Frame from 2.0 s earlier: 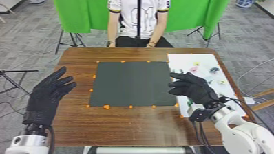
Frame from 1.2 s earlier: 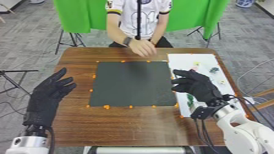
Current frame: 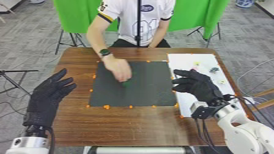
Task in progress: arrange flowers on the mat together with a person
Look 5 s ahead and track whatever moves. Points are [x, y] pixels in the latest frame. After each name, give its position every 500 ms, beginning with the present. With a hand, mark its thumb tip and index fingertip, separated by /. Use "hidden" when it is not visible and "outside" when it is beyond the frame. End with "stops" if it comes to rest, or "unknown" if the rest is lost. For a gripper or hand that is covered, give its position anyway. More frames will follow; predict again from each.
bright green leafy stem: [127, 83] [120, 87] [114, 91] [111, 93] stops
right black-gloved robot hand: [173, 89]/[174, 71] [173, 89]/[174, 71] [173, 89]/[174, 71] [176, 87]/[177, 70] [182, 86]/[183, 68] [182, 86]/[183, 68] [181, 86]/[182, 68] [193, 88]/[193, 70] [213, 97]/[203, 81] [225, 99]/[215, 92] [225, 101]/[219, 96]
human hand with wristwatch on the left: [129, 78]/[126, 81] [127, 76]/[124, 82] [125, 74]/[122, 83] [123, 76]/[119, 86] [123, 81]/[116, 92] [123, 84]/[113, 94] [126, 43]/[121, 47] outside outside outside outside

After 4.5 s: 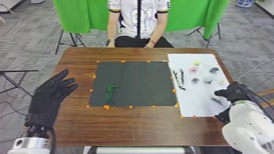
olive three-branched sprig: [218, 101] [218, 101] [218, 101] [217, 95] [178, 76] [131, 77] [122, 91] [124, 95] stops
left black-gloved robot hand: [77, 86]/[68, 70] [77, 86]/[67, 70] [77, 86]/[67, 70] [77, 86]/[67, 70] [75, 85]/[65, 68] [76, 80]/[66, 63] [78, 76]/[69, 59] [80, 75]/[71, 58] [73, 79]/[63, 61] [67, 82]/[55, 64] [62, 85]/[48, 67]
right black-gloved robot hand: [225, 99]/[215, 92] [225, 101]/[219, 96] [225, 103]/[223, 99] [224, 98]/[223, 95] [186, 78]/[184, 76] [138, 77]/[135, 74] [125, 89]/[123, 85] [125, 95]/[122, 92] [133, 86]/[130, 78] [142, 78]/[137, 65] [151, 72]/[147, 55]

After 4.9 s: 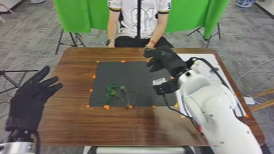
dark green forked stem: hidden hidden hidden [179, 80] [152, 91] [154, 94] stops
left black-gloved robot hand: [62, 85]/[48, 67] [62, 86]/[47, 67] [61, 86]/[45, 66] [58, 85]/[41, 64] [58, 95]/[41, 74] [60, 91]/[42, 71] [61, 89]/[44, 69] [61, 89]/[45, 69] [62, 87]/[46, 67] [63, 86]/[47, 65] [64, 83]/[47, 62]
right black-gloved robot hand: [149, 71]/[144, 54] [160, 75]/[158, 58] [170, 79]/[172, 62] [177, 81]/[180, 64] [177, 84]/[181, 66] [176, 85]/[179, 68] [178, 85]/[181, 67] [189, 84]/[189, 68] [192, 85]/[191, 74] [195, 85]/[192, 81] [184, 81]/[181, 77]
human hand with wristwatch on the left: outside outside outside [183, 74]/[183, 79] [152, 86]/[154, 89] [153, 92]/[154, 96] [142, 66]/[144, 72] [115, 43]/[111, 47] outside outside outside

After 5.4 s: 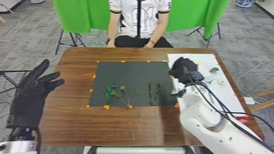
pale blue rose: [209, 80] [209, 80] [209, 80] [209, 80] [209, 80] [209, 80] [209, 80] [209, 80] [209, 80] [199, 80] [151, 78]
left black-gloved robot hand: [64, 81]/[48, 60] [60, 68]/[41, 44] [60, 59]/[40, 35] [65, 60]/[47, 36] [67, 62]/[49, 38] [60, 72]/[43, 50] [54, 82]/[38, 62] [52, 90]/[36, 71] [57, 88]/[41, 69] stops
right black-gloved robot hand: [173, 76]/[170, 72] [123, 87]/[120, 84] [95, 95]/[92, 92] [101, 95]/[98, 92] [105, 95]/[101, 91] [116, 89]/[110, 78] [133, 83]/[127, 66] [164, 79]/[168, 59] [168, 80]/[173, 61] stops
human hand with wristwatch on the left: outside outside outside outside outside outside outside outside [173, 52]/[179, 53] [199, 78]/[204, 80] [151, 75]/[152, 78]

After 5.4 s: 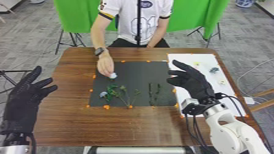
cream white flower: [222, 83] hidden hidden hidden hidden hidden hidden hidden [140, 68] hidden hidden
left black-gloved robot hand: [57, 87]/[40, 67] [58, 87]/[41, 67] [58, 88]/[42, 67] [59, 88]/[43, 68] [60, 88]/[43, 68] [60, 87]/[43, 68] [60, 86]/[44, 66] [58, 87]/[41, 67] [57, 89]/[40, 69] [61, 85]/[44, 66] [64, 82]/[48, 63]
right black-gloved robot hand: [167, 80]/[173, 62] [176, 81]/[180, 62] [184, 81]/[187, 63] [196, 81]/[195, 66] [220, 83]/[209, 74] [217, 86]/[213, 84] [220, 84]/[217, 81] [208, 79]/[204, 75] [142, 72]/[139, 68] [127, 80]/[123, 76] [116, 87]/[111, 82]

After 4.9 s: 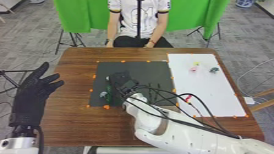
left black-gloved robot hand: [63, 83]/[48, 63] [65, 82]/[49, 63] [65, 83]/[50, 63] [65, 84]/[50, 63] [65, 84]/[50, 64] [66, 84]/[51, 64] [66, 83]/[51, 64] [63, 87]/[48, 67] [60, 90]/[45, 71] [58, 92]/[42, 73] [58, 93]/[41, 74]
right black-gloved robot hand: [115, 87]/[111, 83] [117, 87]/[113, 83] [119, 88]/[115, 84] [119, 87]/[114, 82] [118, 83]/[112, 77] [117, 85]/[112, 79] [117, 86]/[111, 80] [122, 80]/[113, 71] [126, 74]/[114, 61] [150, 77]/[146, 60] [180, 84]/[189, 65]

